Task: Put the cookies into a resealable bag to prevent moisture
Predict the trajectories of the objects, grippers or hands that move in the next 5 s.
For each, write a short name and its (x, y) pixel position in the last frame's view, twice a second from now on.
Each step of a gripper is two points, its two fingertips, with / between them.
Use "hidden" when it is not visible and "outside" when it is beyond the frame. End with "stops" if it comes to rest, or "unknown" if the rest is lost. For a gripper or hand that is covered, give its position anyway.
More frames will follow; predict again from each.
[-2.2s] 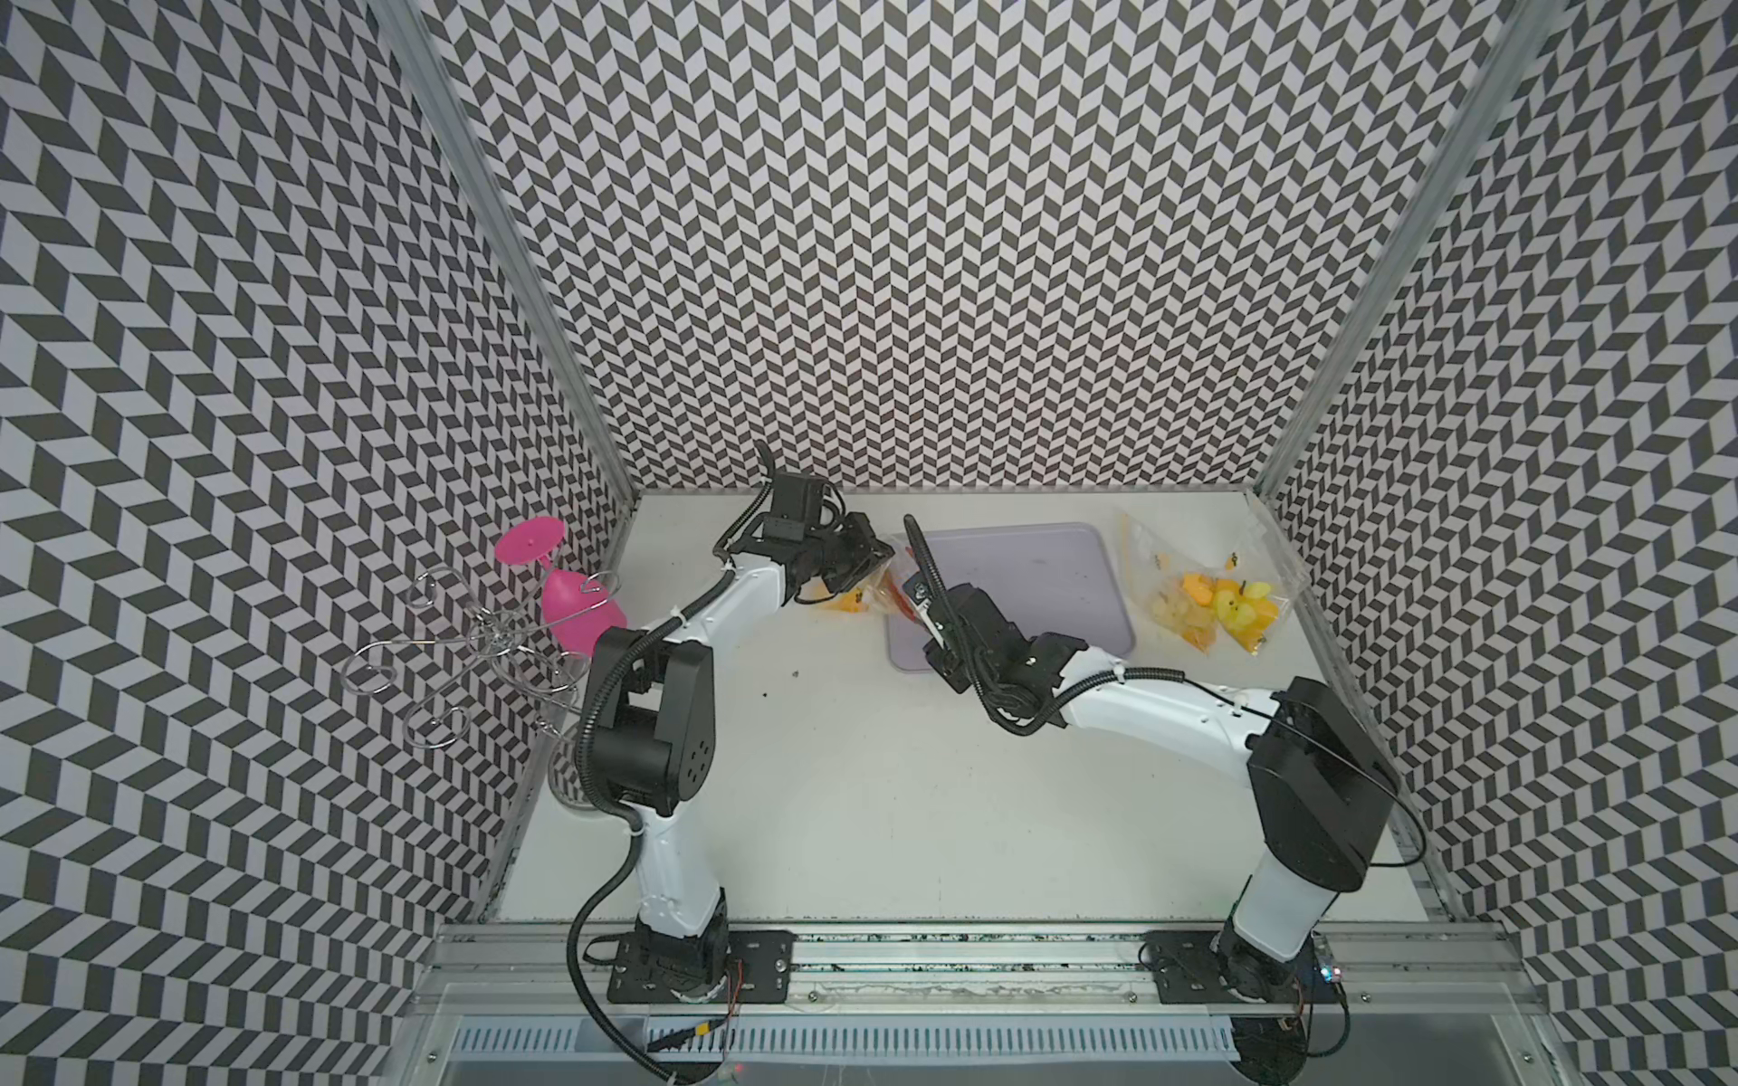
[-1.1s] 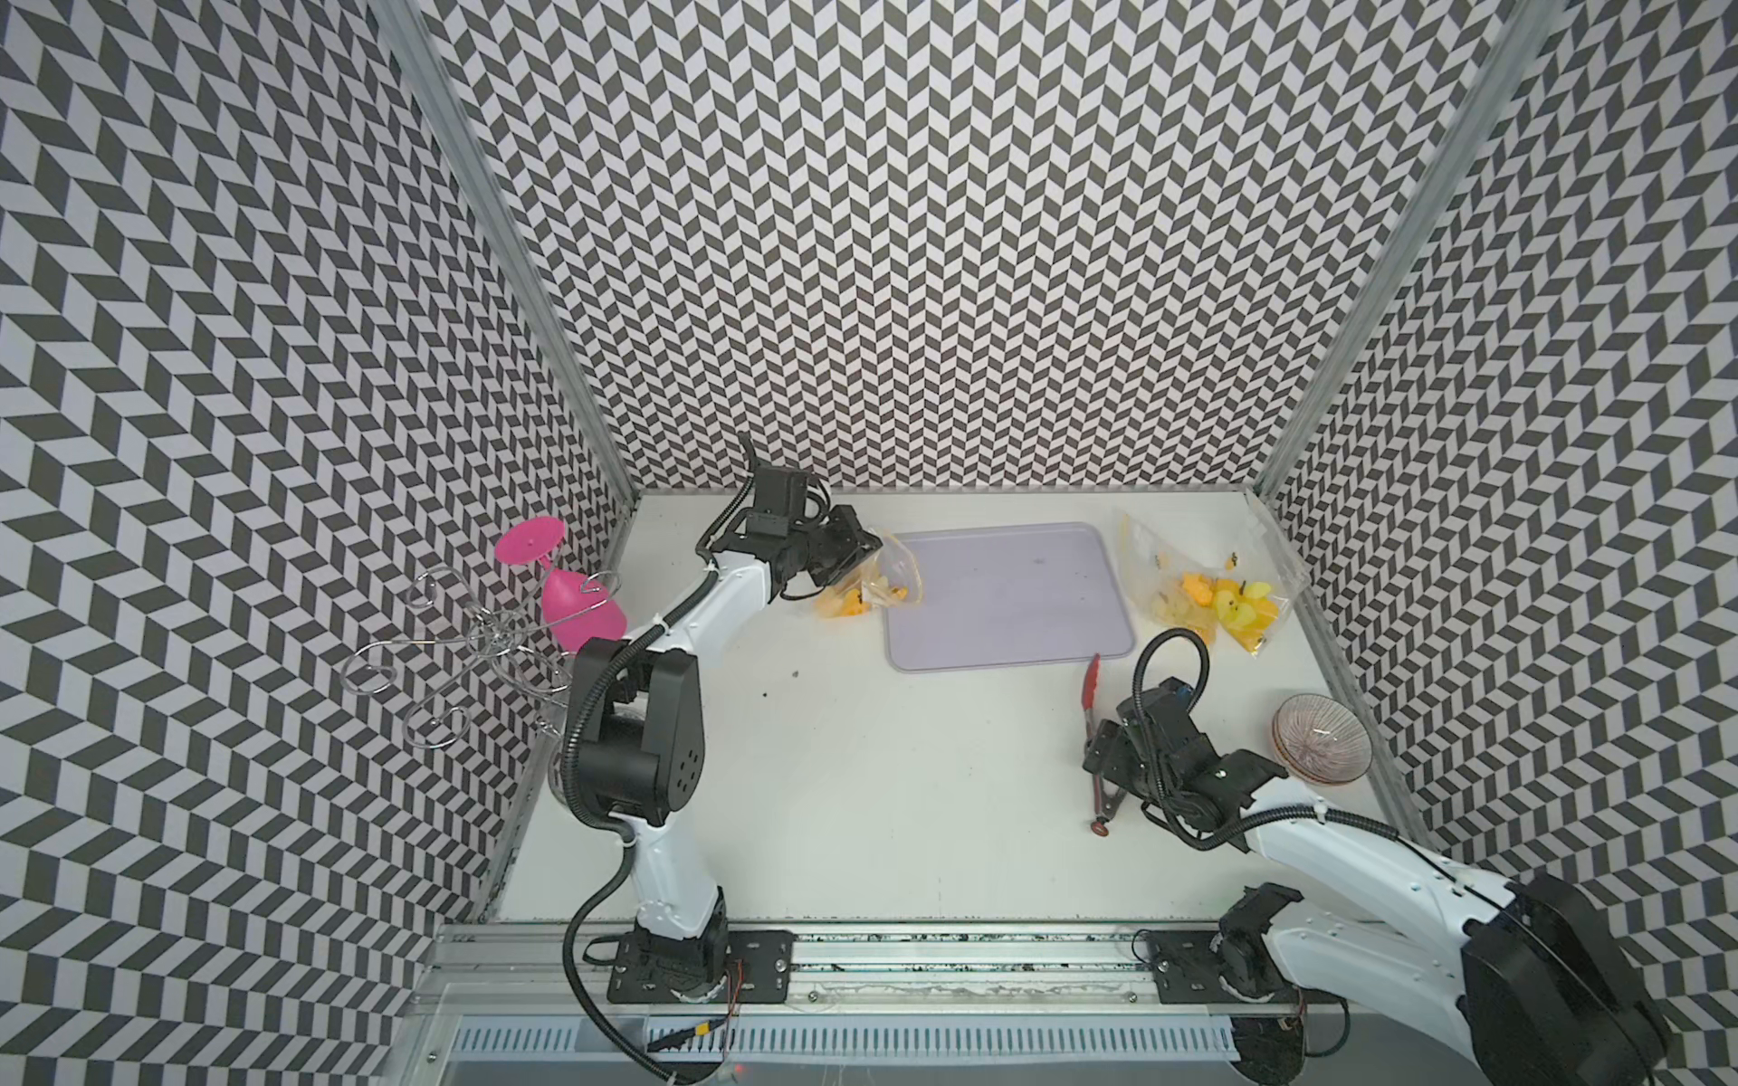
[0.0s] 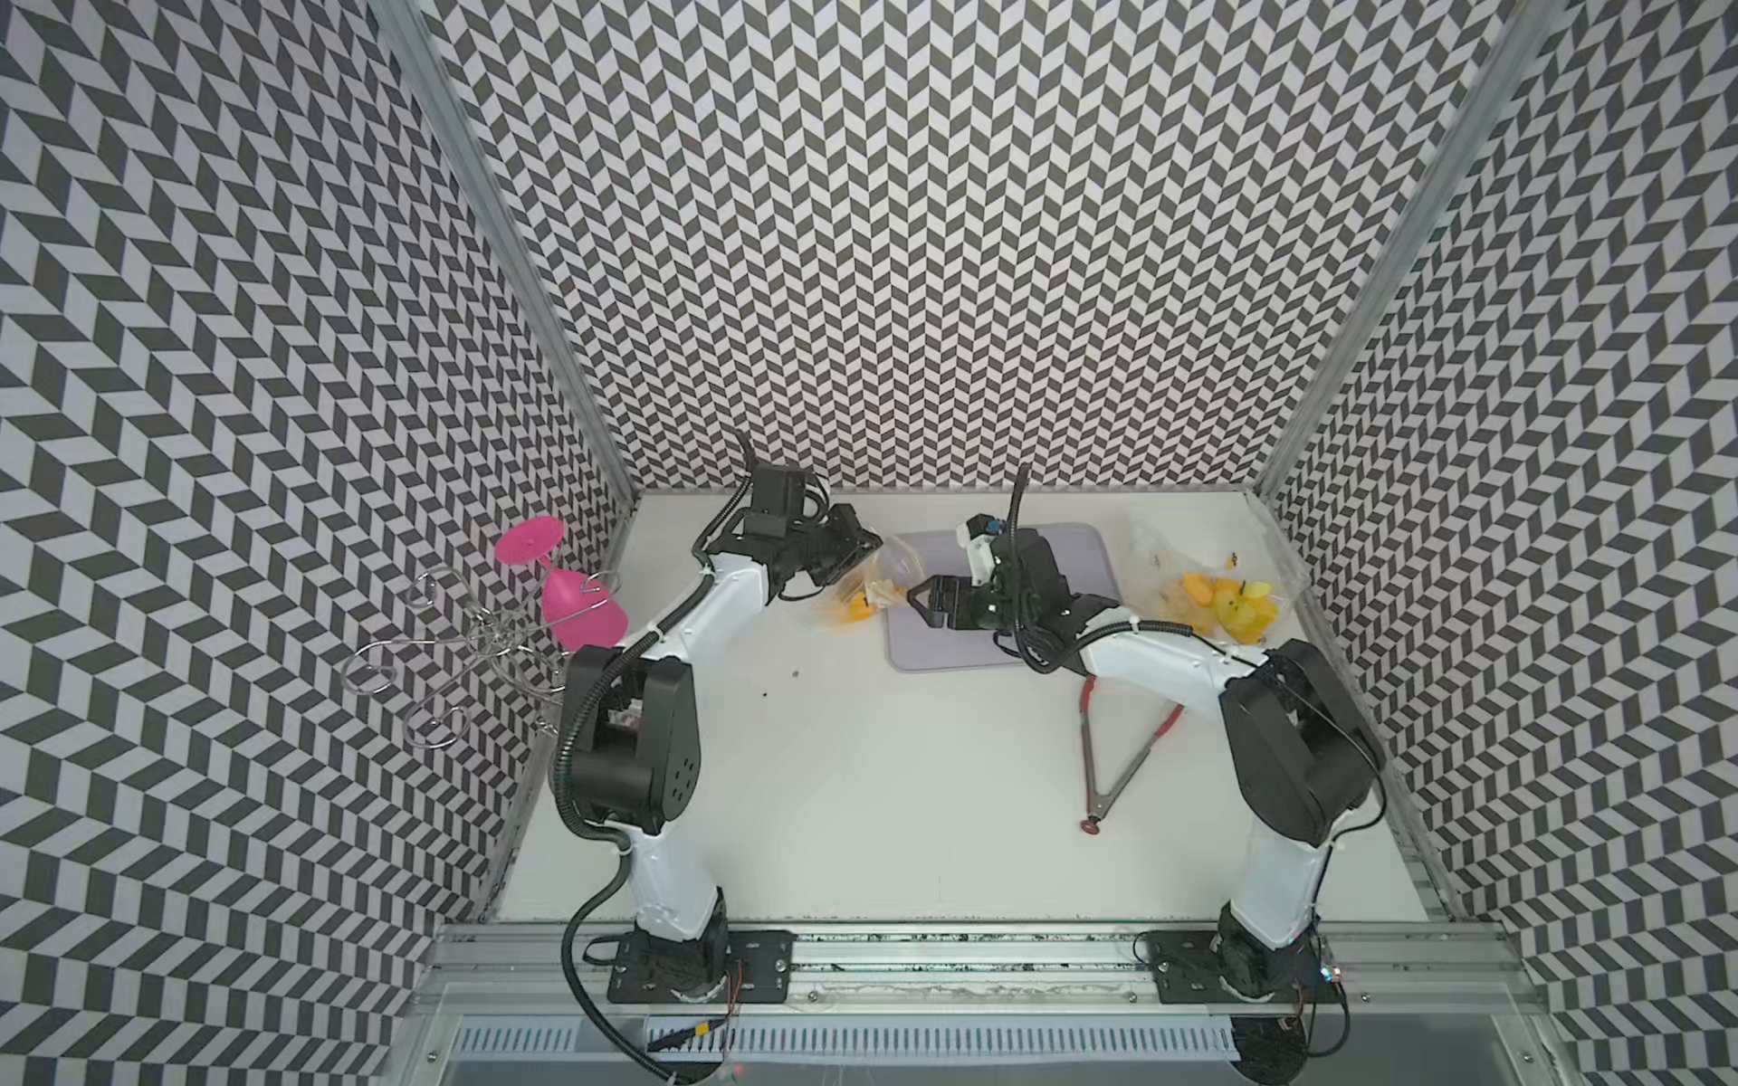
clear resealable bag with cookies: (872, 581) (867, 586) (878, 583) (930, 577) (949, 660) (958, 653) (956, 642) (953, 642) (948, 642) (946, 653) (961, 698)
robot's left gripper: (880, 541)/(881, 541) (884, 543)/(885, 543) (881, 537)/(882, 536) (918, 564)/(919, 564) (951, 617)/(970, 617) (879, 594)/(933, 602) (877, 613)/(920, 645) (902, 612)/(935, 647) (922, 626)/(925, 630) (924, 639)/(925, 640) (921, 673)/(921, 675)
robot's right gripper: (912, 593)/(951, 595) (908, 578)/(935, 581) (923, 582)/(924, 582) (964, 536)/(965, 536) (987, 664)/(988, 665) (980, 612)/(981, 613) (973, 598)/(973, 599) (972, 595)/(973, 596) (973, 593)/(974, 594) (1007, 557)/(1028, 566) (1042, 599)/(1078, 574)

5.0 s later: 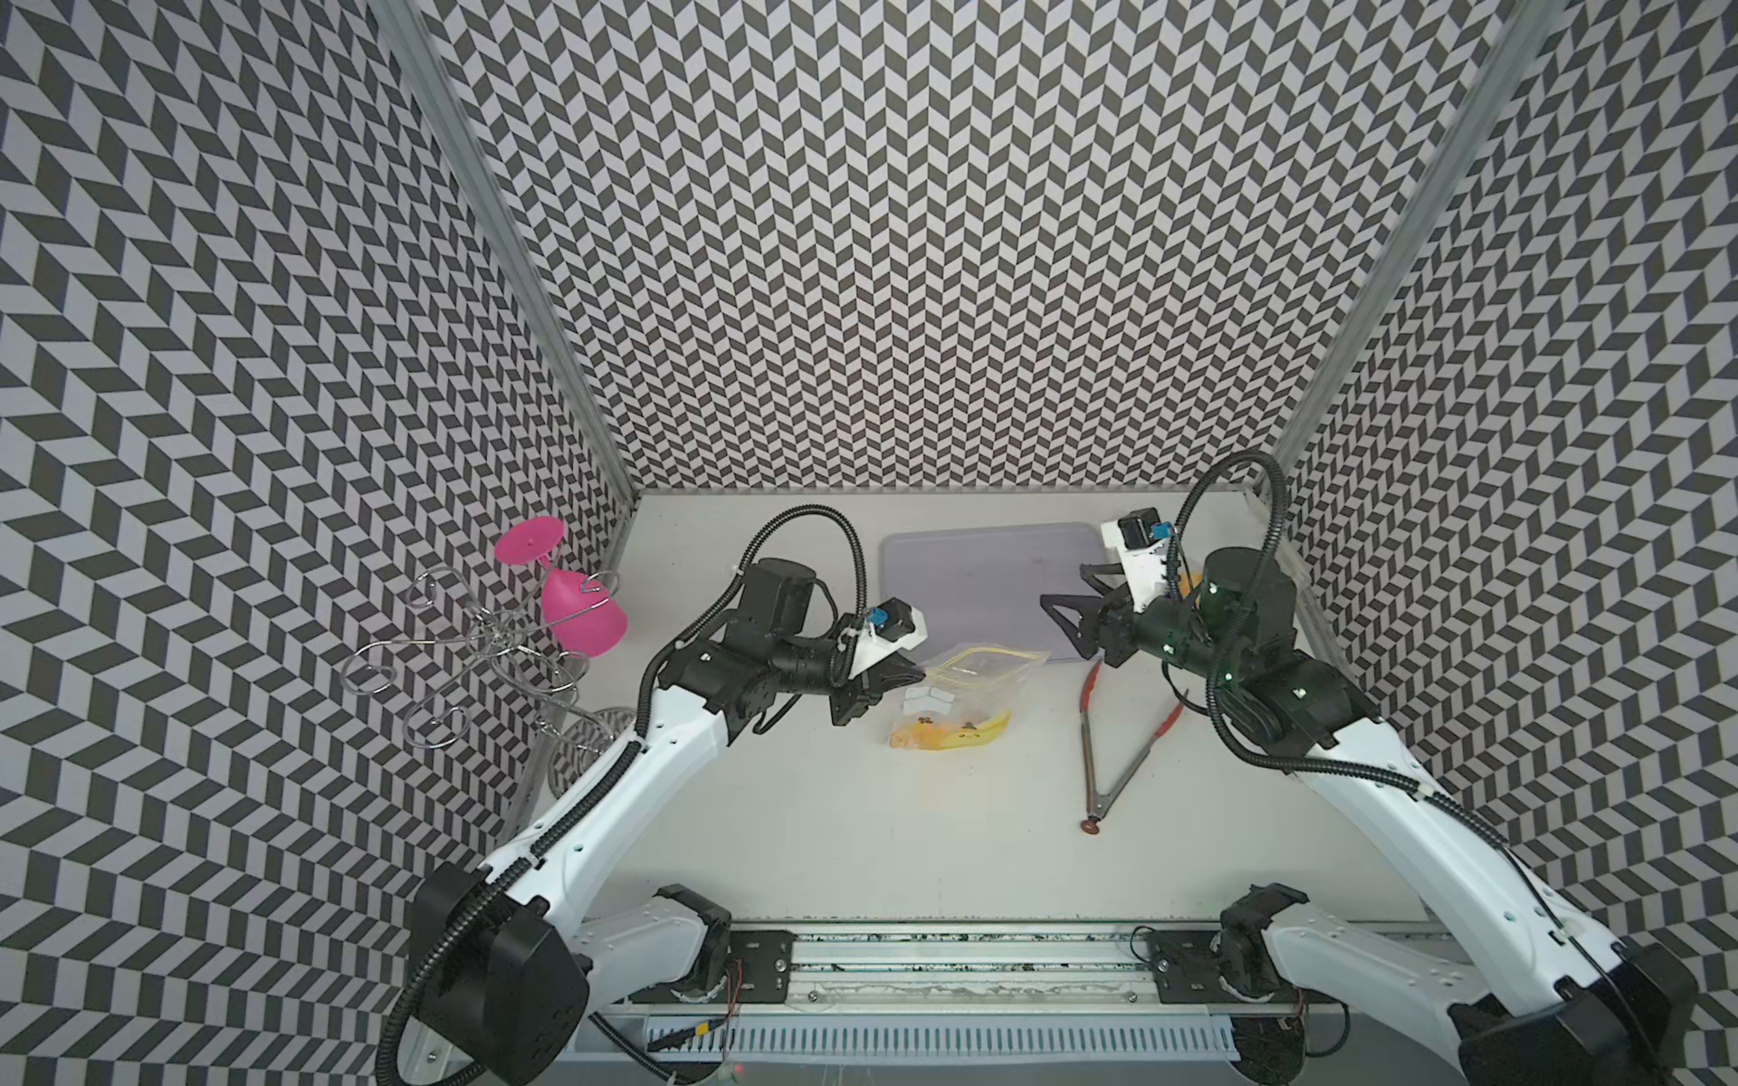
robot's left gripper: (921, 673)/(921, 675) (892, 647)/(893, 648) (895, 642)/(896, 643) (896, 642)/(897, 643) (899, 644)/(899, 645) (899, 645)/(900, 646) (901, 645)/(902, 646) stops
robot's right gripper: (1042, 599)/(1078, 574) (1010, 640)/(1034, 592) (1001, 652)/(1015, 606) (994, 654)/(996, 642) (979, 648)/(980, 644) (962, 661)/(963, 655) (948, 665)/(949, 658) (935, 655)/(935, 654) stops

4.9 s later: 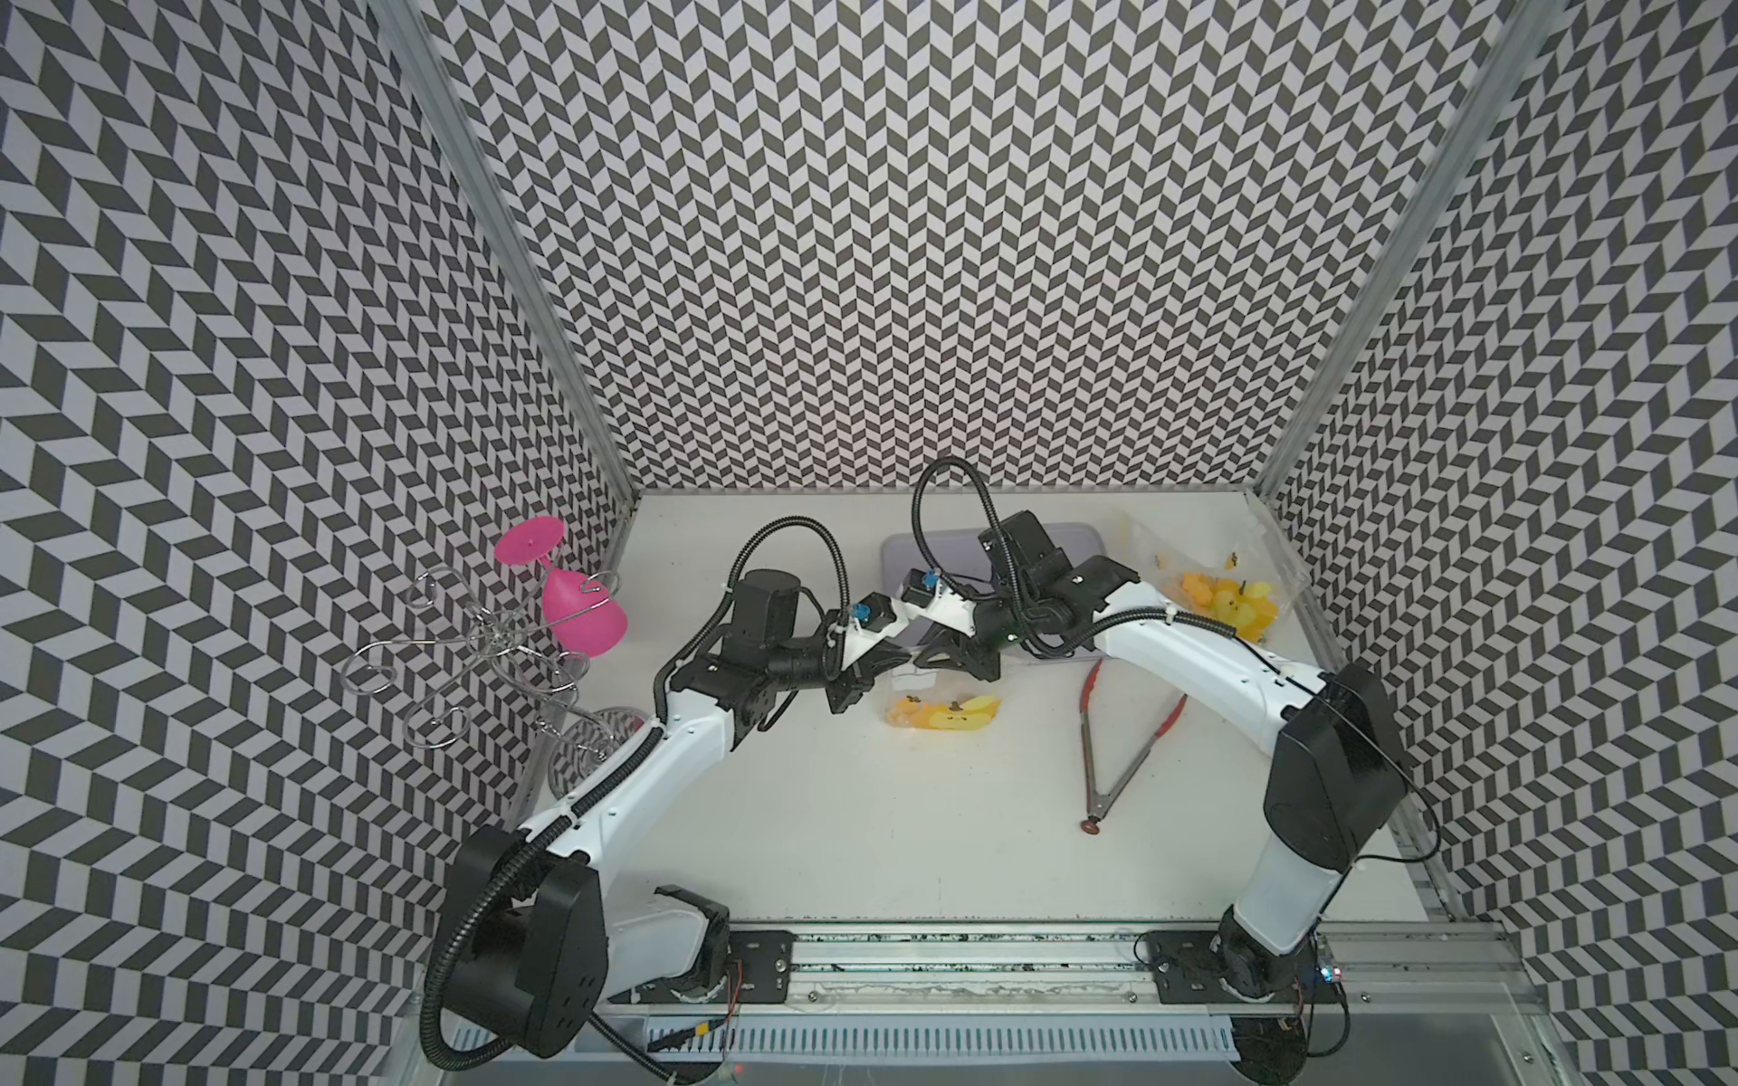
clear resealable bag with cookies: (942, 692) (944, 692) (946, 692) (948, 692) (945, 690) (945, 692) (945, 695) (1001, 645) (1057, 595) (1161, 570) (1170, 589)
robot's left gripper: (908, 656)/(909, 657) (911, 656)/(912, 658) (910, 656)/(911, 657) (910, 655)/(910, 656) (910, 656)/(911, 657) (933, 664)/(933, 665) (919, 655)/(920, 656) (887, 622)/(904, 646) (835, 577)/(884, 608) stops
robot's right gripper: (918, 661)/(919, 652) (956, 659)/(958, 648) (994, 663)/(998, 651) (1019, 660)/(1022, 654) (971, 652)/(971, 650) (972, 658)/(972, 657) (975, 658)/(975, 657) (988, 641)/(989, 640) (1082, 570)/(1083, 569) (1192, 523)/(1194, 524) (1183, 536)/(1215, 537)

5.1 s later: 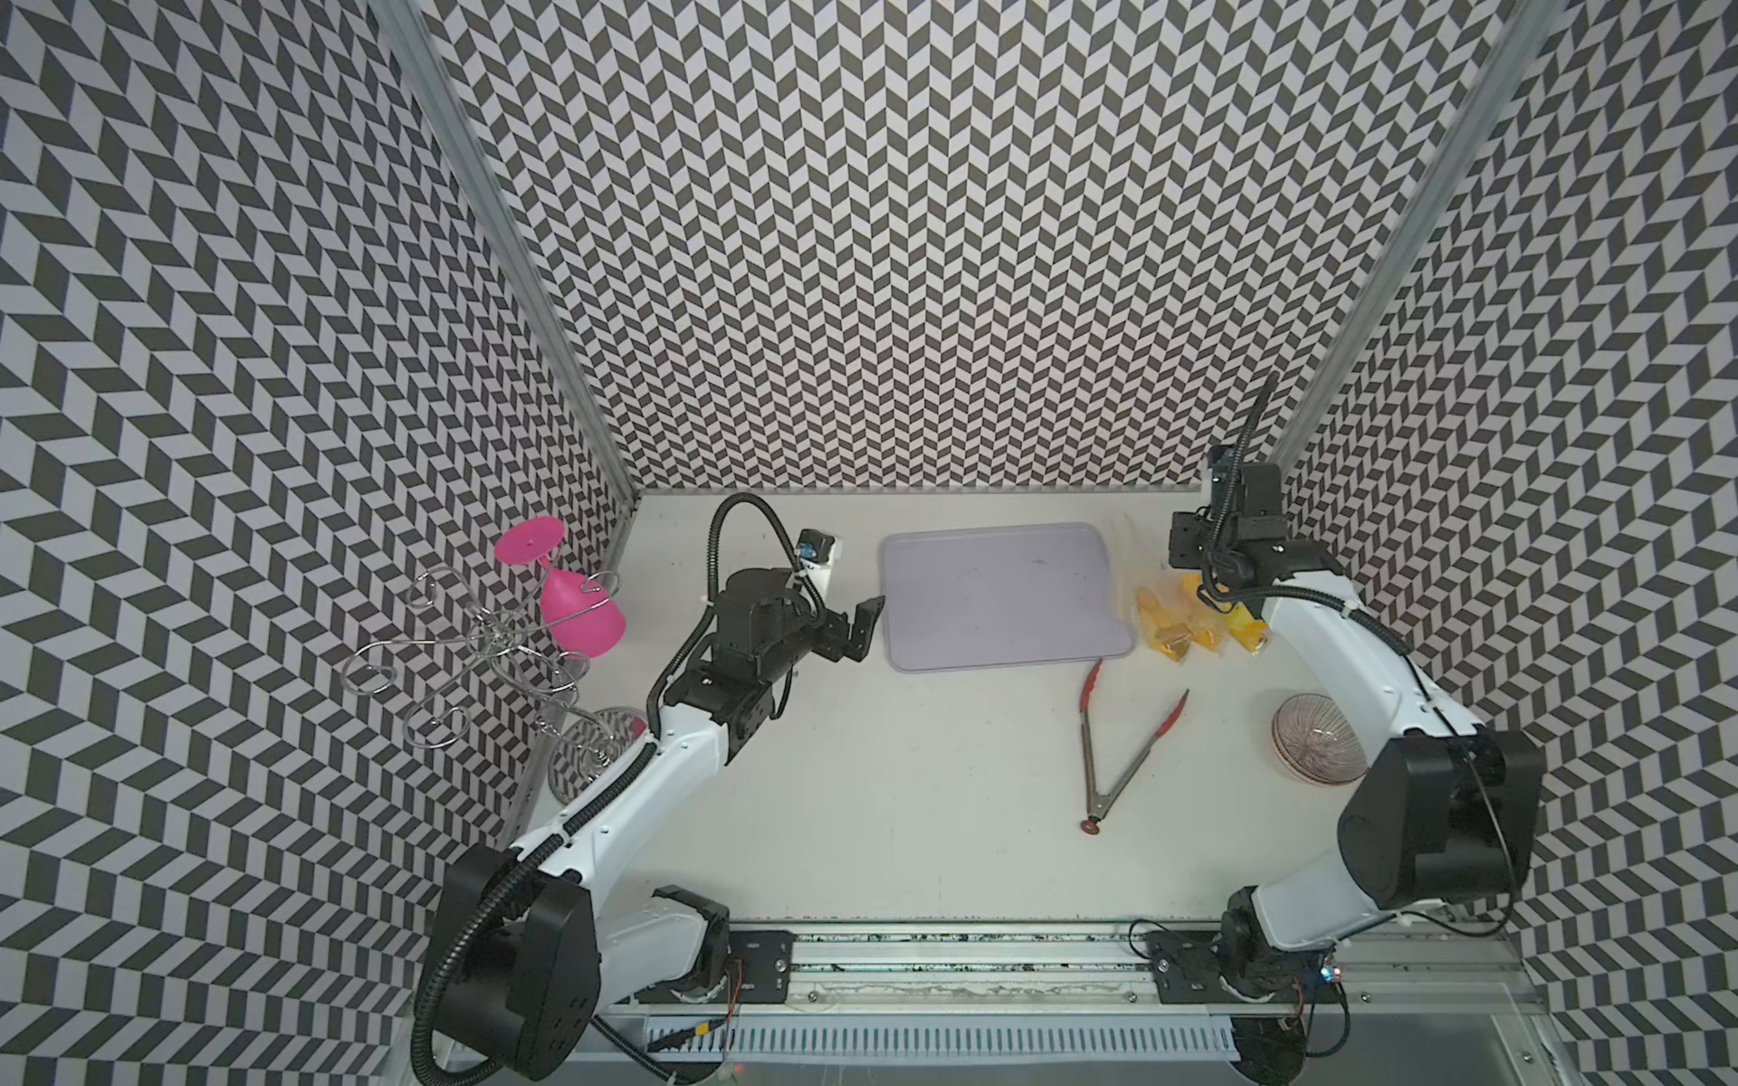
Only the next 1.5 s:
robot's left gripper: (815, 573)/(878, 598) (696, 618)/(768, 610) (674, 650)/(742, 639) (705, 617)/(771, 618)
robot's right gripper: (1180, 530)/(1218, 532) (1185, 616)/(1256, 629) (1167, 623)/(1238, 633) (1149, 613)/(1217, 617)

